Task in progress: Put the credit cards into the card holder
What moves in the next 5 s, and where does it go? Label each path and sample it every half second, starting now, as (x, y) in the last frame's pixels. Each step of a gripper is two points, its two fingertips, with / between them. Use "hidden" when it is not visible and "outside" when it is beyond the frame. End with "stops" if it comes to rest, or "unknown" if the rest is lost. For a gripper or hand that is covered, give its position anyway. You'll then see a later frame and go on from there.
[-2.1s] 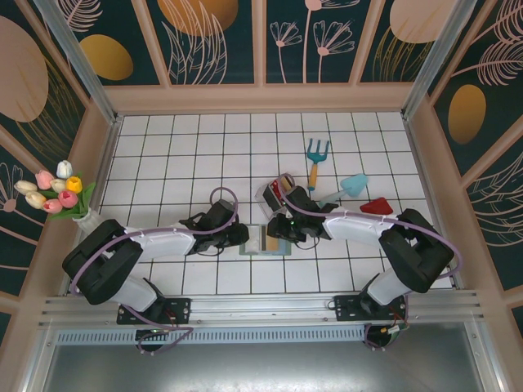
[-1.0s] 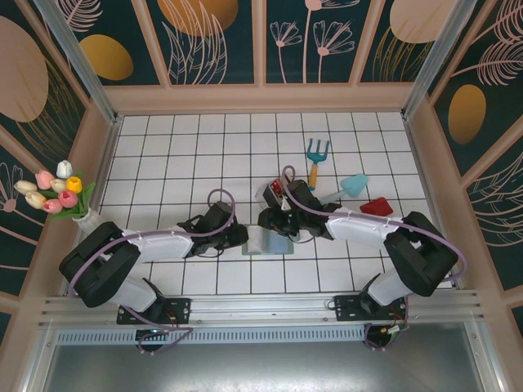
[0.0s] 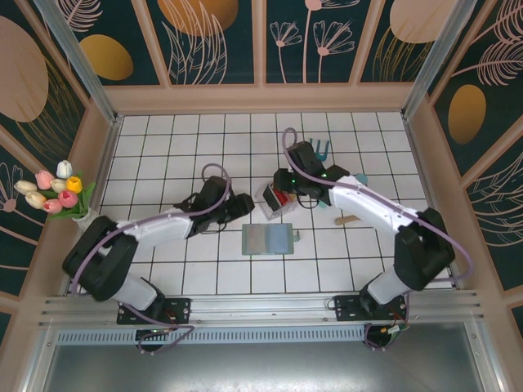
black credit card: (272, 198) hidden hidden hidden hidden hidden hidden (277, 182) (271, 183) (270, 183) (272, 198)
robot's left gripper: (238, 210)/(251, 204) (251, 192)/(262, 186) (256, 192)/(262, 188) (256, 192)/(261, 188) (256, 192)/(262, 189) (256, 192)/(262, 189) (252, 193)/(260, 188) (243, 190)/(251, 184) (255, 186)/(259, 180) (262, 183)/(262, 183) (263, 192)/(264, 190)
robot's right gripper: (278, 181)/(285, 182) (273, 197)/(280, 196) (271, 198)/(280, 195) (274, 198)/(283, 194) (276, 197)/(281, 194) (277, 194)/(278, 194) (279, 187)/(279, 187) (282, 186)/(282, 186) (276, 184)/(276, 184) (277, 183)/(278, 184) (280, 190)/(280, 190)

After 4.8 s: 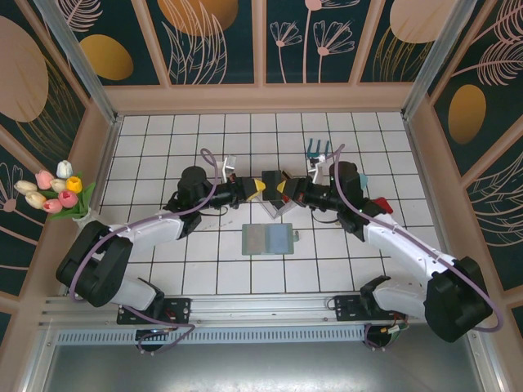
black credit card: (272, 185) (273, 217) (273, 227) (271, 234) (265, 236) (260, 237) (262, 237) (258, 239) (254, 239) stops
robot's left gripper: (264, 187)/(264, 186) (247, 209)/(254, 204) (237, 233)/(248, 229) (237, 236)/(247, 233) stops
robot's right gripper: (279, 187)/(280, 188) (279, 216)/(280, 216) (281, 234)/(281, 234) (277, 235)/(277, 235) (272, 236)/(272, 236) (264, 238)/(265, 238) (269, 237)/(269, 238) (264, 240)/(264, 241) (259, 240)/(260, 241) (261, 240)/(266, 242) (261, 235)/(267, 236)

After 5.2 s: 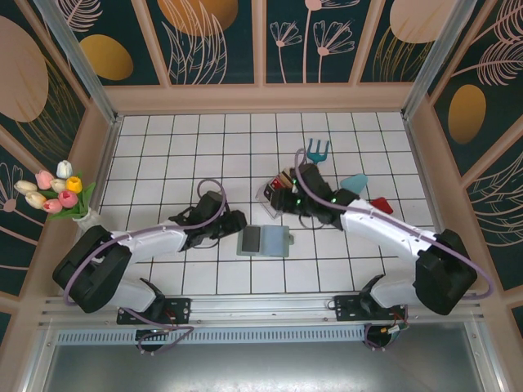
clear plastic card stand: (278, 196) (280, 194) (283, 193) (285, 192) (287, 192) (287, 191) (288, 190) stops
red credit card: (279, 191) (282, 191) (285, 190) (287, 189) (289, 188) (289, 188) (289, 187) (289, 184) (285, 178) (275, 183) (271, 191)
gold credit card with black stripe: (288, 183) hidden hidden hidden hidden hidden hidden hidden hidden (301, 176) (301, 176)
robot's left gripper: (232, 226)/(243, 221) (252, 203)/(263, 196) (256, 200)/(267, 193) (256, 200)/(267, 192) (256, 200)/(267, 193) (256, 200)/(267, 193) (257, 200)/(267, 193) (257, 200)/(267, 193) (252, 193)/(263, 186) (265, 188)/(270, 182) (267, 187)/(267, 187)
robot's right gripper: (274, 201)/(284, 203) (289, 184)/(299, 182) (285, 187)/(294, 184) (288, 186)/(295, 183) (291, 183)/(298, 180) (293, 181)/(298, 179) (295, 179)/(297, 177) (292, 174)/(293, 174) (292, 172)/(293, 172) (283, 186)/(283, 186) (283, 191)/(284, 191)

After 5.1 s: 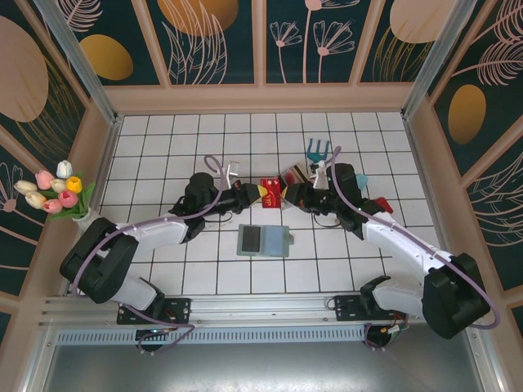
red credit card: (270, 193) (263, 215) (256, 237) (261, 238) (266, 238) (273, 238) (267, 237) stops
robot's left gripper: (265, 191)/(265, 191) (253, 227)/(253, 227) (253, 235)/(253, 234) (258, 236)/(258, 236) (263, 236)/(263, 236) (269, 236)/(271, 235) (260, 233)/(272, 229) (255, 216)/(272, 211) (265, 195)/(280, 187) stops
robot's right gripper: (283, 194)/(285, 196) (280, 230)/(298, 234) (287, 237)/(298, 239) (291, 238)/(292, 239) (290, 238)/(291, 239) (288, 238)/(289, 238) (286, 231)/(296, 234) (305, 188)/(320, 192) (305, 169)/(321, 171) (301, 172)/(317, 172) (302, 173)/(316, 170)

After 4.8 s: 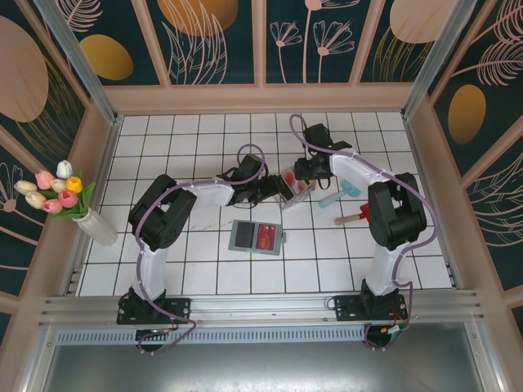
gold credit card with black stripe: (304, 176) (304, 177) (303, 177) (303, 175) (297, 170) (283, 172) (279, 174) (278, 186) (278, 226) (279, 235) (280, 234)
robot's left gripper: (267, 194)/(279, 188) (267, 193)/(279, 188) (268, 193)/(279, 187) (268, 193)/(279, 187) (262, 190)/(276, 183) (270, 171)/(276, 163) (276, 166)/(276, 166) (272, 178)/(277, 173) (223, 226)/(238, 222) (224, 231)/(238, 227) (225, 231)/(238, 228)
robot's right gripper: (301, 173)/(316, 172) (303, 170)/(315, 168) (306, 168)/(309, 167) (304, 166)/(304, 166) (302, 162)/(303, 162) (291, 170)/(291, 170) (287, 170)/(288, 170) (284, 178)/(285, 178) (279, 229)/(279, 229) (285, 232)/(285, 232) (286, 231)/(286, 232)

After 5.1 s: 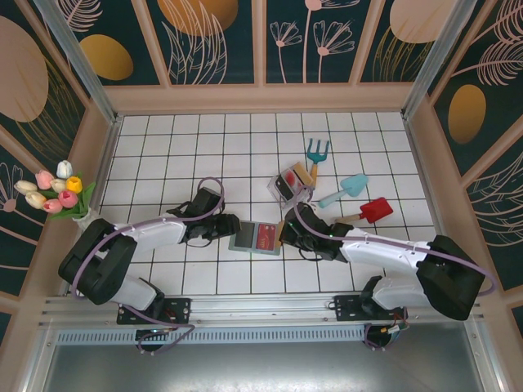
gold credit card with black stripe: (280, 234) (278, 234) (280, 233) (276, 232) (270, 226) (279, 229) (279, 231) (268, 229) (259, 226) (261, 228) (263, 230)
robot's right gripper: (286, 231)/(286, 231) (284, 231)/(284, 231) (286, 230)/(286, 230) (281, 230)/(282, 231) (276, 224)/(276, 224) (283, 226)/(283, 226) (283, 229)/(283, 229) (277, 223)/(277, 223) (263, 223)/(263, 223) (270, 222)/(270, 222) (268, 228)/(269, 228)

